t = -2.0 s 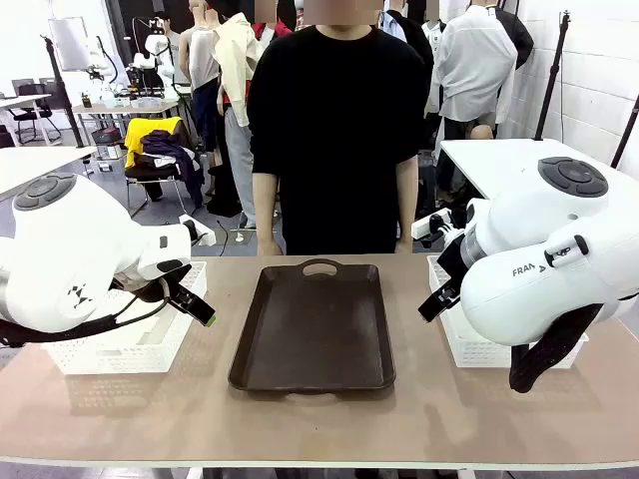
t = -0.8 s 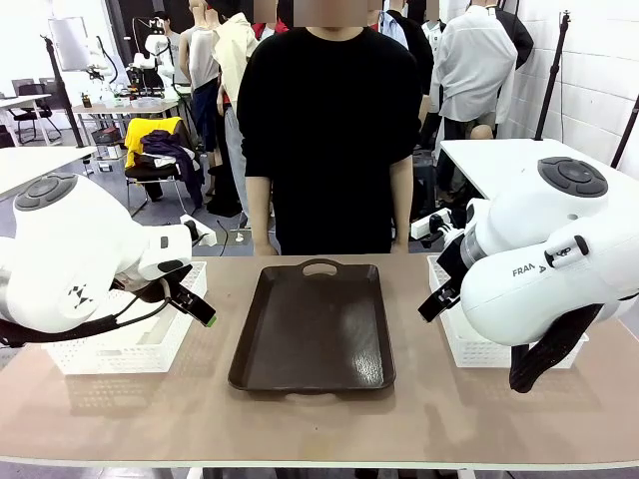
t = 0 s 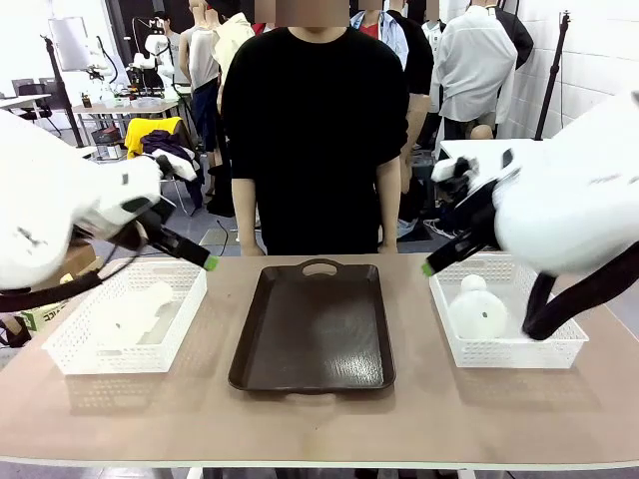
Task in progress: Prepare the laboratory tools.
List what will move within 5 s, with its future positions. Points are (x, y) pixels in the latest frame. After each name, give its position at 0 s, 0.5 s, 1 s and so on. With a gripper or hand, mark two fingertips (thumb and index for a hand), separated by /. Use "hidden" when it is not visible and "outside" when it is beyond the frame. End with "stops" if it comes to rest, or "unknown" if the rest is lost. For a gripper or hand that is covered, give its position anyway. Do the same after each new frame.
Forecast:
hand on the right: (378, 259)/(384, 275) (376, 261)/(382, 277) (380, 261)/(388, 276) (385, 261)/(396, 274) (390, 261)/(404, 272) (448, 214)/(454, 218) (434, 216)/(457, 230) (423, 221)/(451, 241) (424, 221)/(451, 242) (428, 216)/(453, 237) (429, 211)/(452, 237)
robot's left gripper: (214, 267)/(182, 251) (153, 229)/(141, 241) (134, 208)/(133, 241) (141, 214)/(139, 250) (137, 218)/(135, 254) stops
robot's right gripper: (460, 253)/(426, 271) (521, 255)/(492, 242) (532, 260)/(516, 230) (530, 258)/(520, 227) (528, 258)/(520, 227) (530, 258)/(521, 228) (530, 259)/(521, 228) (530, 259)/(521, 228) (530, 259)/(521, 228) (534, 245)/(518, 213) (533, 251)/(490, 229)

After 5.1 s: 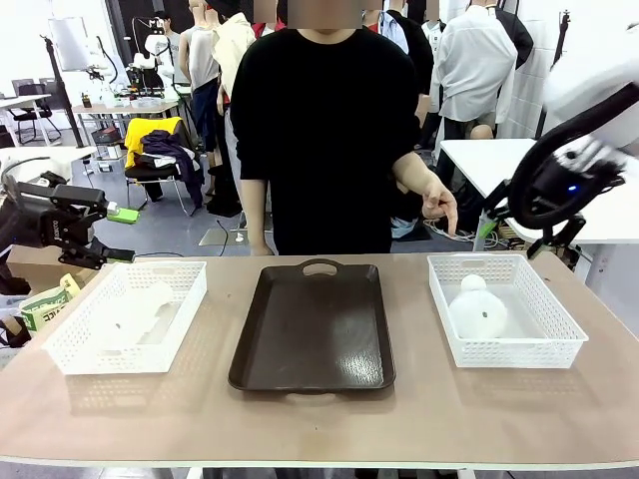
hand on the right: (429, 211)/(451, 237) (429, 210)/(449, 235) (427, 210)/(446, 235) (424, 210)/(442, 235) (416, 225)/(430, 247) (401, 255)/(409, 270) (396, 258)/(403, 274) (390, 259)/(396, 275) (383, 259)/(389, 275) stops
robot's right gripper: (526, 260)/(481, 240) (511, 269)/(466, 257) (504, 278)/(461, 266) (505, 278)/(461, 267) (502, 284)/(460, 274) (494, 290)/(453, 280) (494, 298)/(457, 290) (487, 299)/(464, 294) stops

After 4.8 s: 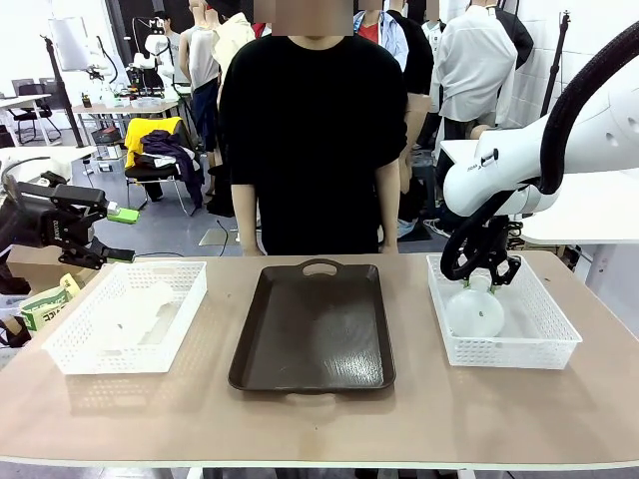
translucent plastic conical flask: (475, 308) (475, 308) (475, 308) (489, 296) (503, 282) (504, 284) (505, 285) (448, 276) (390, 267) (343, 263) (335, 279)
hand on the left: (263, 266)/(256, 282) (264, 266)/(257, 282) (265, 262)/(258, 278) (277, 249)/(272, 262) (277, 216)/(273, 226) (297, 231)/(284, 252) (301, 227)/(288, 251) (287, 225)/(273, 236) (273, 224)/(258, 221) (261, 222)/(242, 205) (253, 212)/(227, 190)
robot's right gripper: (489, 299)/(466, 295) (489, 299)/(466, 295) (489, 299)/(466, 295) (495, 290)/(471, 286) (507, 268)/(481, 264) (502, 267)/(475, 263) (504, 268)/(477, 264) (478, 240)/(452, 239) (401, 218)/(376, 221) (322, 247)/(299, 252) (320, 265)/(297, 271)

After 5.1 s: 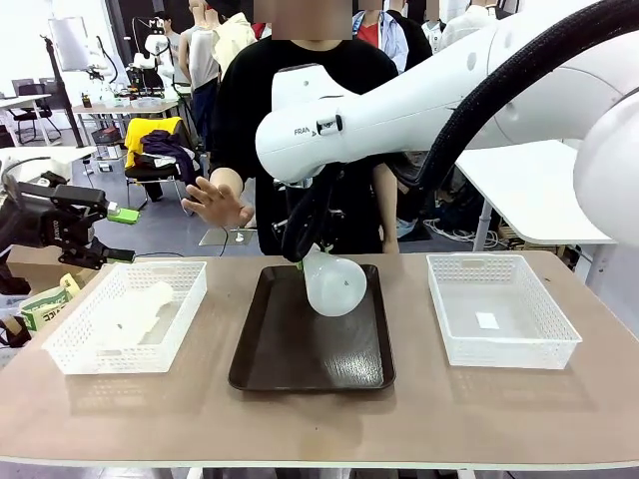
translucent plastic conical flask: (333, 282) (329, 286) (329, 286) (329, 286) (329, 286) (329, 286) (329, 286) (329, 284) (327, 274) (325, 264) (315, 249)
hand on the left: (252, 211)/(224, 187) (249, 206)/(221, 184) (253, 208)/(228, 187) (248, 229)/(235, 199) (255, 243)/(227, 233) (258, 250)/(223, 252) (253, 256)/(228, 252) (251, 259)/(236, 251) (260, 247)/(251, 249) (270, 235)/(266, 247) (265, 251)/(261, 267)
robot's right gripper: (322, 263)/(299, 269) (318, 267)/(295, 273) (318, 267)/(295, 273) (318, 267)/(295, 273) (318, 267)/(295, 273) (318, 267)/(295, 273) (318, 267)/(295, 273) (318, 267)/(295, 273) (318, 267)/(295, 273) (310, 246)/(288, 253) (300, 215)/(281, 221)

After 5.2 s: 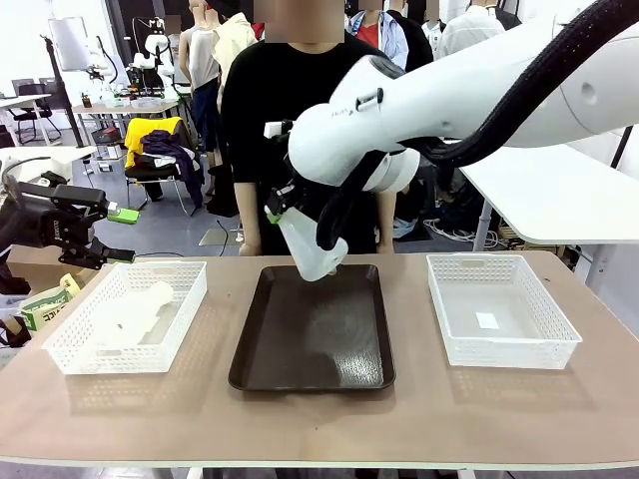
translucent plastic conical flask: (310, 242) (293, 229) (291, 233) (295, 247) (302, 244) (298, 234) (296, 241) (294, 248) (294, 256) (301, 264) (303, 269)
robot's right gripper: (288, 214)/(270, 220) (270, 199)/(256, 206) (267, 204)/(253, 211) (271, 220)/(260, 228) (281, 213)/(271, 223) (286, 195)/(276, 204) (293, 186)/(283, 193) (275, 226)/(265, 235) (285, 224)/(275, 232) (293, 231)/(284, 238) (297, 237)/(287, 243)

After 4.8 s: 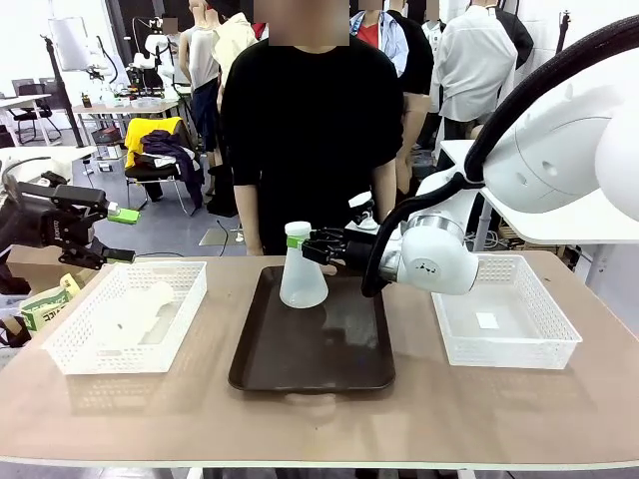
translucent plastic conical flask: (303, 267) (305, 270) (293, 277) stops
hand on the left: (265, 265)/(259, 281) (265, 265)/(259, 281) (265, 264)/(259, 280) (264, 265)/(258, 281) (264, 265)/(258, 281) (264, 265)/(258, 281) (264, 265)/(258, 281) (266, 264)/(260, 280) (244, 249)/(232, 261) (216, 230)/(197, 237) (188, 212)/(162, 214)
robot's right gripper: (296, 235)/(286, 242) (298, 238)/(287, 245) (305, 237)/(288, 248) (305, 239)/(288, 250) (304, 243)/(288, 252) (304, 243)/(288, 252) (319, 238)/(301, 248) (375, 234)/(350, 244) (444, 228)/(410, 232) (459, 220)/(423, 223) (456, 223)/(420, 226)

